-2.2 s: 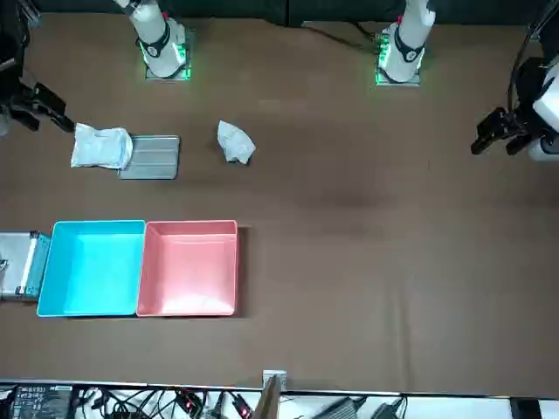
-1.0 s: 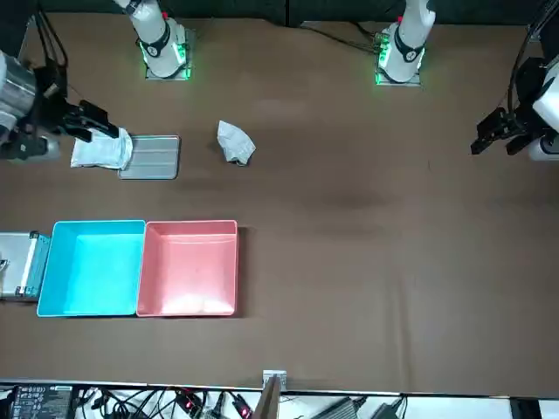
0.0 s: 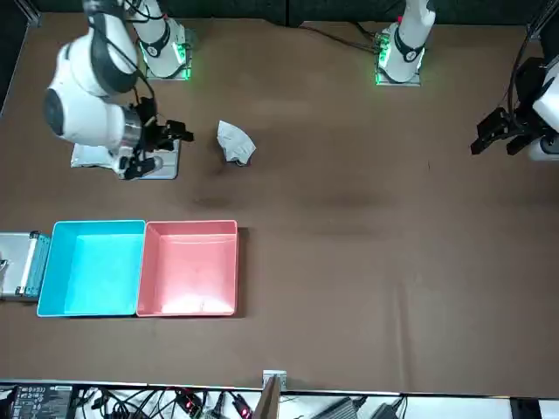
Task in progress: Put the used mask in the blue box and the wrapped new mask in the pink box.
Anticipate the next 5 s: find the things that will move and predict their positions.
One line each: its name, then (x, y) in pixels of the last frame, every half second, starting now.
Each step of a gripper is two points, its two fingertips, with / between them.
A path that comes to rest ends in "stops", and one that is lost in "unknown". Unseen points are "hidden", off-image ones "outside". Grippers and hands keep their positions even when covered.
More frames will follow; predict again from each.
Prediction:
crumpled white used mask: (235, 142) (235, 142) (235, 142) (235, 142) (235, 143) (236, 143) (239, 144) (234, 156) (186, 188) (129, 223) (117, 242)
left gripper: (190, 141)/(193, 134) (210, 135)/(212, 128) (217, 143)/(220, 130) (222, 155)/(226, 134) (224, 153)/(229, 134) (226, 151)/(231, 134) (226, 145)/(229, 137) (220, 150)/(222, 144) (174, 178)/(176, 173) (121, 210)/(123, 206) (108, 231)/(111, 226)

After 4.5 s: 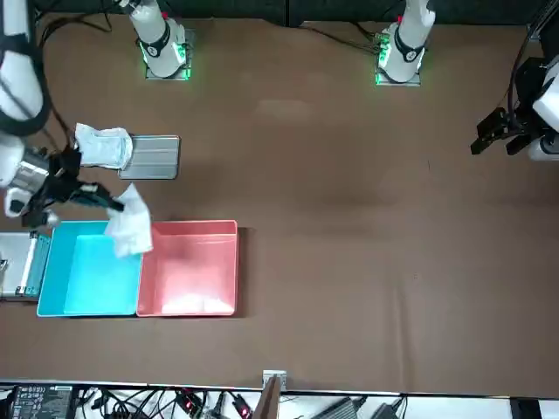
crumpled white used mask: (129, 223) (117, 242) (104, 262) (101, 269) stops
left gripper: (121, 210)/(123, 206) (108, 231)/(111, 226) (96, 251)/(98, 246) (92, 243)/(94, 238) (92, 220)/(92, 214) (101, 197)/(101, 191) (122, 174)/(122, 167) (129, 155)/(129, 147) (129, 149)/(130, 138) stops

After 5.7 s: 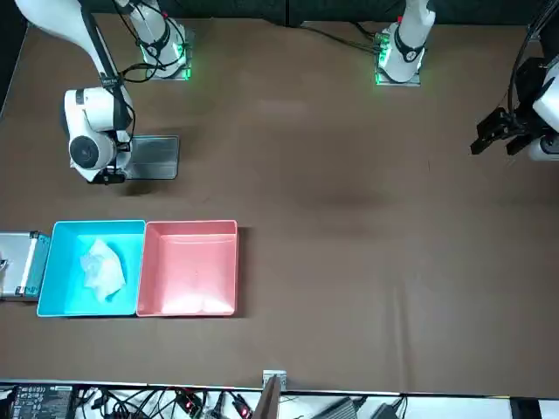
plastic-wrapped new mask: (101, 148) (97, 146) (90, 144) (109, 178) (145, 224) (172, 245) (184, 250) (187, 253) (187, 255) stops
left gripper: (126, 149)/(127, 144) (115, 143)/(116, 138) (104, 134)/(104, 126) (114, 164)/(116, 155) (143, 214)/(145, 206) (172, 242)/(176, 234) (187, 252)/(191, 244) (196, 258)/(200, 250) (183, 255)/(187, 246) (166, 249)/(170, 240) (149, 244)/(153, 234)

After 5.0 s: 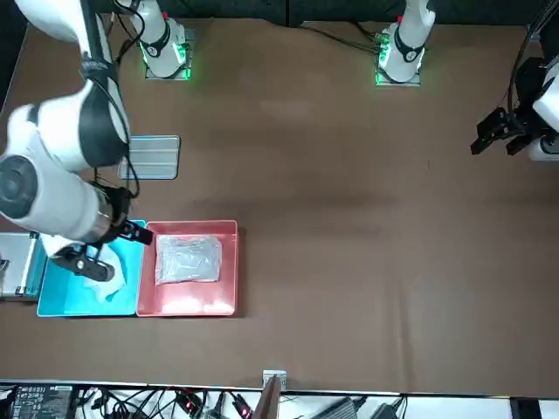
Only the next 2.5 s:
left gripper: (149, 244)/(153, 234) (120, 225)/(122, 217) (87, 197)/(90, 189) (83, 176)/(86, 168) (81, 145)/(84, 138) (80, 124)/(83, 117)

